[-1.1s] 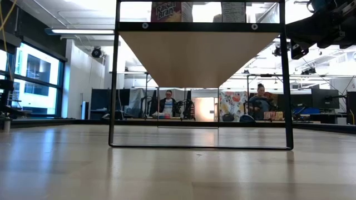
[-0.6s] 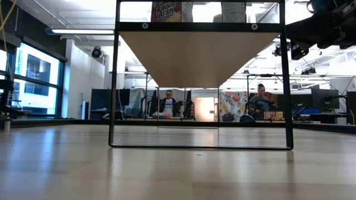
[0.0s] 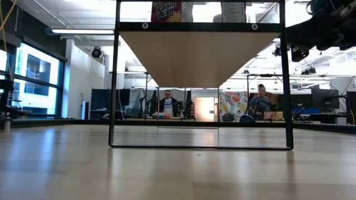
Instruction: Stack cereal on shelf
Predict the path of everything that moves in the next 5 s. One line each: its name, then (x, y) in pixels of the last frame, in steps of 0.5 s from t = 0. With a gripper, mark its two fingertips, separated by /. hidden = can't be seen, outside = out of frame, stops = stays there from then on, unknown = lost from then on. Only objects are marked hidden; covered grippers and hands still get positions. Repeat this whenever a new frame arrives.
robot's left gripper: outside (148, 8)/(148, 8) (154, 20)/(154, 20) (160, 32)/(160, 32) (161, 37)/(161, 37) (163, 41)/(163, 41) (165, 42)/(165, 42) (165, 41)/(165, 41) (147, 24)/(147, 24) (106, 14)/(106, 14) (88, 32)/(88, 32)

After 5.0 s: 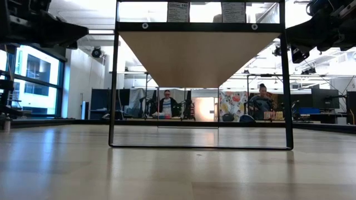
robot's left gripper: (88, 32)/(88, 32) (76, 37)/(76, 37) (82, 41)/(82, 41) stops
robot's right gripper: (276, 35)/(276, 35) (276, 35)/(276, 35) (280, 31)/(280, 31) (280, 49)/(280, 49) (276, 64)/(276, 64) stops

